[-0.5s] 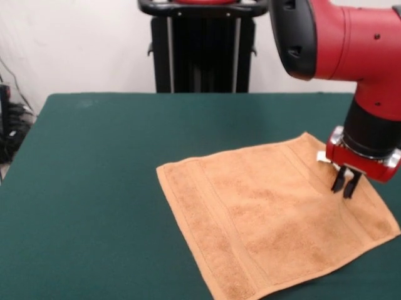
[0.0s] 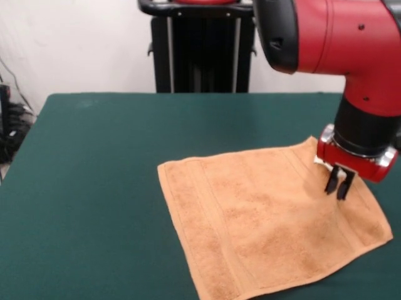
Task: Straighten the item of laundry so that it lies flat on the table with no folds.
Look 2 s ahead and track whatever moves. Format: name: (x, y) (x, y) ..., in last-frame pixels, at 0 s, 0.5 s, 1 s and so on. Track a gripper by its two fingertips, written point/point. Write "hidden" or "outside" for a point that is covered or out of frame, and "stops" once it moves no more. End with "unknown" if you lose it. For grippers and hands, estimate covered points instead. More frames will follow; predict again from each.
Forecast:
gripper: (335, 199)/(335, 199) (333, 198)/(327, 195) (344, 203)/(319, 190) (343, 203)/(317, 190) (321, 198)/(297, 184)

